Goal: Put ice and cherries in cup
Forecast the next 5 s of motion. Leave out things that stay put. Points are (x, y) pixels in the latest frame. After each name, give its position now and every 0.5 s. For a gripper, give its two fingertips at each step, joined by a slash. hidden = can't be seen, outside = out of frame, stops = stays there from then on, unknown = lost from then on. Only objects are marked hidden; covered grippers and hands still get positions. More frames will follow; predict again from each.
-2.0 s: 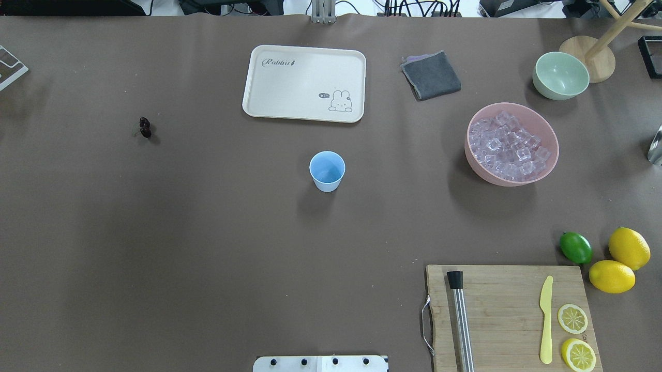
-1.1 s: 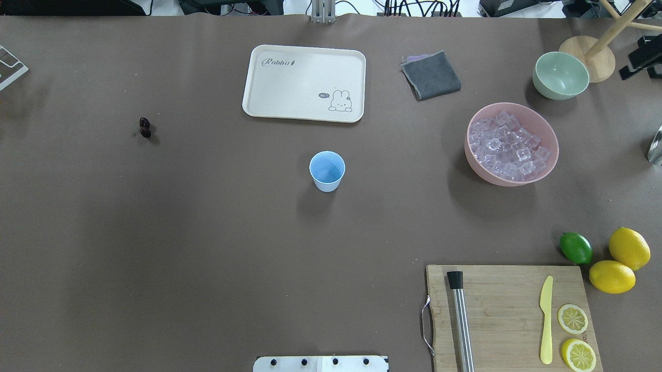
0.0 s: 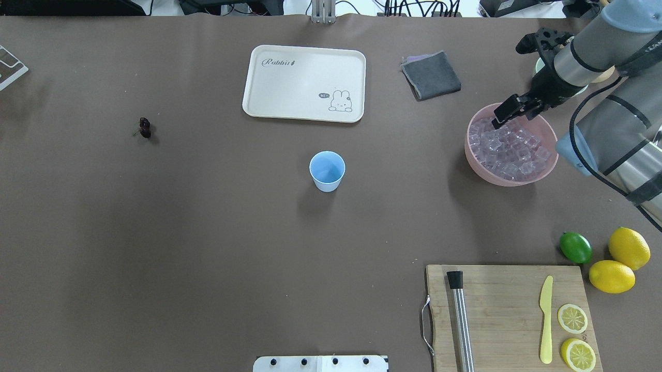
clear ice cube: (493, 147) (493, 147) (493, 147) (493, 147) (493, 148) (496, 140) (482, 108) (422, 123) (362, 138) (322, 152) (329, 162)
robot's right gripper: (494, 126)/(524, 117) (488, 138)/(516, 130) (485, 146)/(511, 138) (484, 151)/(508, 142) (489, 151)/(503, 146) (498, 141)/(506, 138) (481, 112)/(491, 110) (380, 101)/(391, 100) (314, 138)/(325, 137) (316, 153)/(327, 152) (323, 160)/(333, 159)

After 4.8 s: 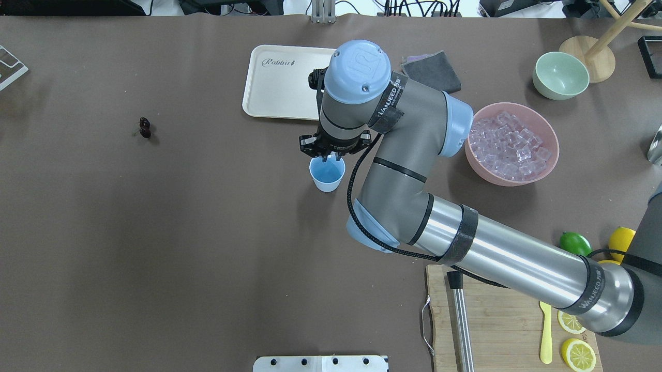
clear ice cube: (329, 158) (328, 167) (328, 175) stops
robot's right gripper: (324, 158)/(335, 157) (320, 163)/(332, 162) (328, 139)/(367, 133) (432, 115)/(468, 105) (520, 131)/(556, 124) (514, 143)/(547, 135) (509, 153)/(541, 144) (507, 157)/(535, 149) (508, 158)/(536, 150) (509, 158)/(535, 150) (515, 158)/(533, 153)

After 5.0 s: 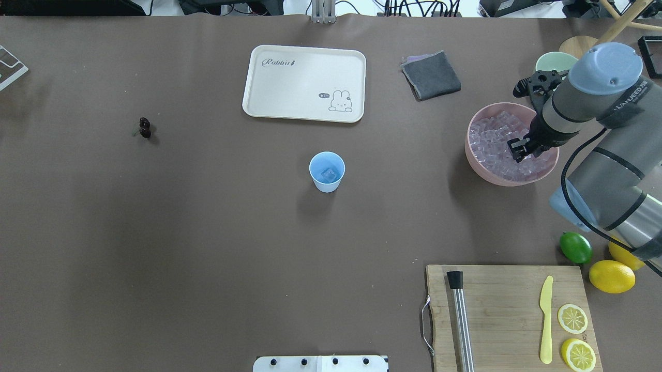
clear ice cube: (520, 157) (520, 157) (512, 133) (422, 131) (368, 150) (331, 165) (326, 171) stops
robot's right gripper: (516, 158)/(533, 153) (519, 158)/(530, 154) (512, 134)/(523, 131) (413, 134)/(426, 133) (346, 156)/(358, 155) (330, 163)/(342, 162) (323, 161)/(334, 161) (313, 154)/(345, 153) (379, 129)/(421, 125) (474, 134)/(508, 120) (489, 132)/(517, 116)

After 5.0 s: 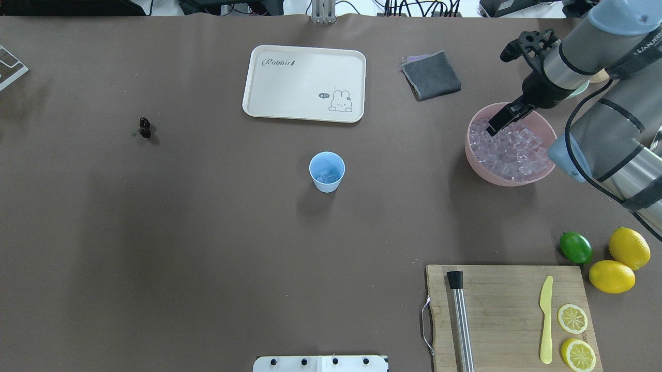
clear ice cube: (493, 162) (493, 162) (493, 162) (493, 162) (490, 164) (492, 163) (494, 161) (483, 156) (444, 144) (389, 144) (334, 145)
robot's right gripper: (489, 132)/(517, 116) (487, 140)/(515, 126) (488, 151)/(515, 137) (489, 158)/(516, 145) (485, 166)/(512, 152) (487, 165)/(508, 154) (493, 162)/(503, 156) (488, 157)/(496, 152) (435, 144)/(445, 141) (364, 147)/(376, 145) (323, 147)/(336, 145)

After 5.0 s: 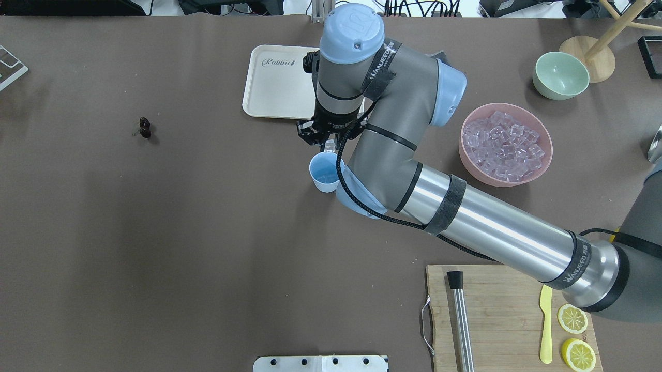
clear ice cube: (330, 145) (329, 156) (327, 167) stops
robot's left gripper: outside outside outside outside/(11, 82) (72, 82)/(103, 96) (108, 101)/(138, 113) (119, 120)/(148, 133) (121, 124)/(148, 136) (131, 130)/(157, 140) (140, 133)/(154, 139) (147, 133)/(152, 135)
robot's right gripper: (323, 148)/(335, 146) (319, 154)/(332, 151) (315, 150)/(345, 145) (398, 104)/(428, 101) (559, 84)/(587, 77) outside outside outside stops

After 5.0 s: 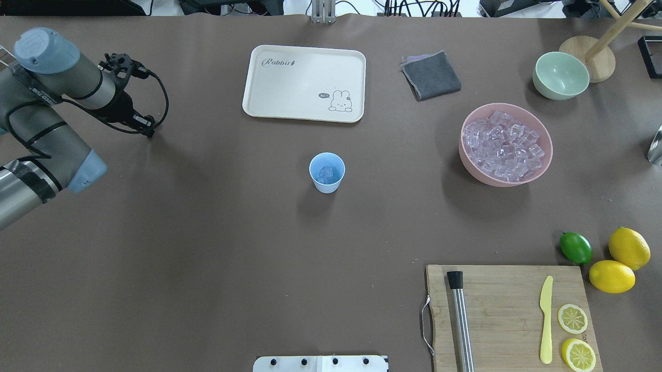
dark cherries: (148, 129) (176, 104) (252, 104) (314, 146) (323, 154) (332, 163) (330, 171) (327, 178) stops
robot's left gripper: (147, 132)/(152, 134) (173, 109)/(178, 111) (253, 107)/(258, 108) (311, 150)/(317, 151) (322, 165)/(328, 166) (325, 164)/(332, 165) (313, 162)/(345, 168) (244, 113)/(280, 116) (97, 63)/(131, 66) outside/(8, 60) outside

